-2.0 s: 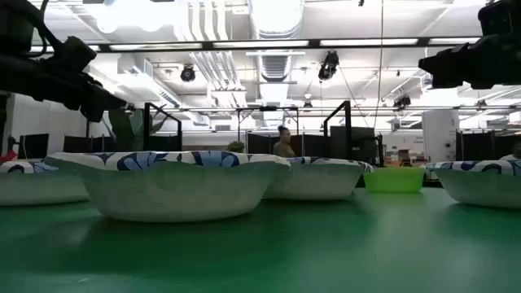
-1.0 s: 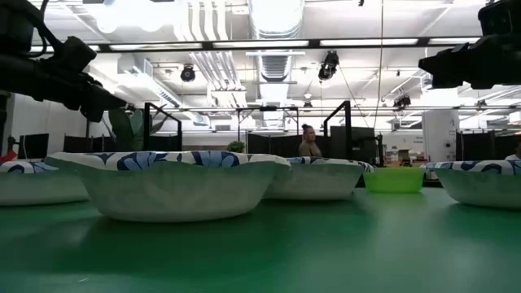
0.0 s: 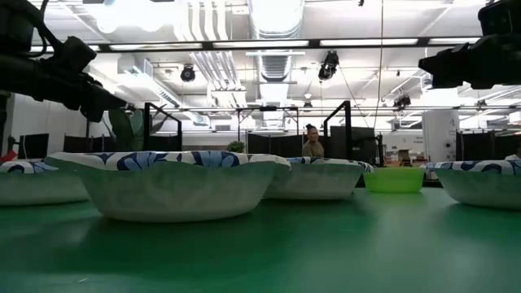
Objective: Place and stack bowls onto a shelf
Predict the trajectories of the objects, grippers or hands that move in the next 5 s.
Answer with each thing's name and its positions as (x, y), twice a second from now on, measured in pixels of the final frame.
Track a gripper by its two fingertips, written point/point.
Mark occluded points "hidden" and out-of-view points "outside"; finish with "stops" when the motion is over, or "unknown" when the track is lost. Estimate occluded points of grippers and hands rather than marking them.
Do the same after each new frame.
robot's left gripper: (124, 103)/(124, 103) (127, 99)/(127, 99) (128, 99)/(128, 99) (132, 80)/(132, 80) (137, 69)/(137, 69) (143, 70)/(143, 70) (194, 14)/(194, 14) (240, 20)/(240, 20) (243, 95)/(243, 95) (280, 97)/(281, 92) (320, 102)/(329, 90)
robot's right gripper: (423, 85)/(421, 85) (420, 60)/(418, 61) (422, 11)/(420, 13) outside (390, 1)/(388, 3) (386, 11)/(384, 13) (377, 15)/(375, 17) (377, 16)/(376, 18) stops

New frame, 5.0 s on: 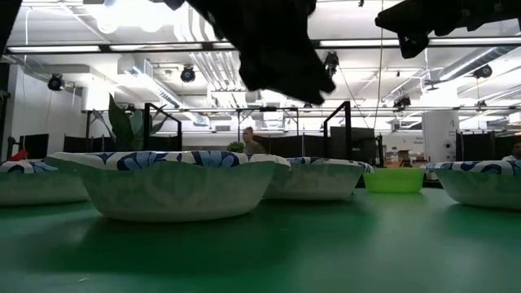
blue-patterned paper bowl: (311, 178) (311, 178) (311, 178) (311, 178) (311, 178) (311, 168) (310, 157) (291, 124) (246, 77) (228, 94) (228, 118)
blue-patterned paper bowl: (169, 185) (169, 185) (169, 185) (169, 185) (169, 185) (164, 185) (158, 185) stops
robot's left gripper: (320, 102)/(329, 90) (321, 120)/(332, 112) (319, 146)/(331, 142) (319, 148)/(330, 144) (315, 164)/(329, 161) (317, 182)/(322, 182) (328, 145)/(328, 145) (297, 112)/(297, 112) (252, 67)/(252, 67) (238, 92)/(238, 92) (241, 119)/(241, 119)

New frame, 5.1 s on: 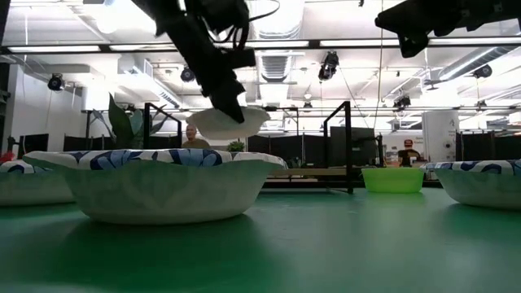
blue-patterned paper bowl: (228, 123) (243, 119) (248, 125) (250, 141) (252, 153) (250, 158) (245, 157) (239, 157) (233, 155) (227, 152) (220, 154)
robot's left gripper: (242, 120)/(242, 120) (260, 109)/(260, 109) (266, 107)/(267, 107) (269, 127)/(270, 127) (265, 128)/(272, 129) (262, 130)/(271, 129) (240, 143)/(247, 145) (207, 152)/(214, 156) (207, 134)/(213, 138) (272, 131)/(279, 130) (241, 153)/(249, 156)

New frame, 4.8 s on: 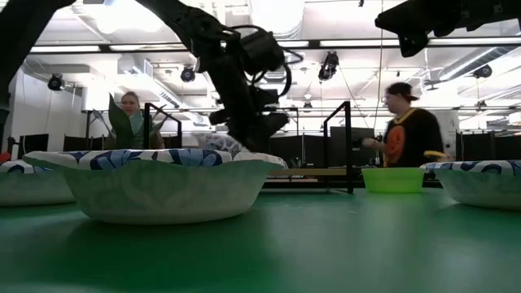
blue-patterned paper bowl: (224, 151) (215, 158) stops
blue-patterned paper bowl: (158, 186) (158, 186) (158, 186) (158, 186) (158, 186) (162, 185) (177, 176) (205, 128) (218, 108) (215, 127) (204, 137)
robot's left gripper: (256, 154)/(264, 157) (242, 145)/(249, 149) (257, 121)/(262, 122) (214, 86)/(210, 75) (186, 126)/(174, 121) (183, 177)/(177, 181) (189, 168)/(189, 168) (224, 75)/(224, 75) (197, 101)/(197, 101) (197, 112)/(198, 112) (197, 113)/(201, 113)

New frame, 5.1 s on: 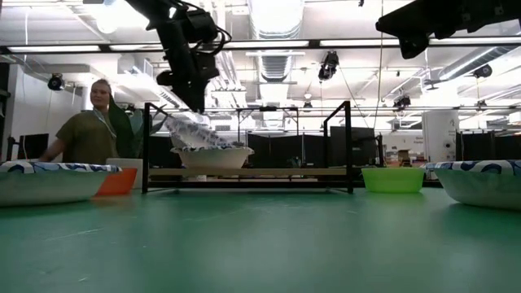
blue-patterned paper bowl: (201, 139) (206, 146) (206, 146) (206, 146) (206, 146) (206, 146) (211, 151) stops
robot's left gripper: (197, 112)/(203, 112) (209, 101)/(213, 99) (185, 116)/(186, 117) (181, 131)/(182, 132) (191, 136)/(192, 137) (173, 131)/(174, 132) (188, 142)/(189, 143) (228, 117)/(229, 118) (218, 137)/(219, 137) (212, 141)/(213, 141) (223, 116)/(223, 115)

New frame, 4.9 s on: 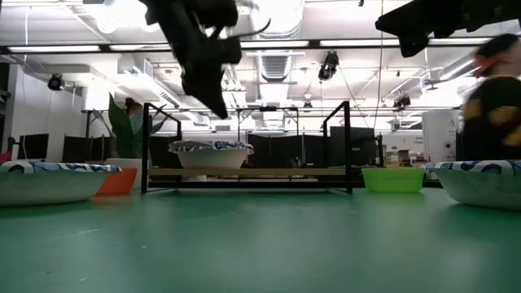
robot's left gripper: (225, 117)/(226, 116) (209, 153)/(209, 153) (213, 154)/(214, 154) (237, 137)/(238, 137) (241, 22)/(238, 18) (206, 9)/(204, 5) outside outside (174, 20)/(172, 16) (175, 23)/(173, 21) (179, 28)/(177, 26)
robot's right gripper: (378, 24)/(377, 25) (377, 20)/(376, 22) (377, 20)/(376, 22) (377, 21)/(376, 23) (377, 34)/(376, 37) (389, 92)/(389, 93) (378, 112)/(378, 113) (373, 126)/(374, 126) (386, 140)/(387, 141) (386, 163)/(385, 160) (390, 183)/(390, 181)

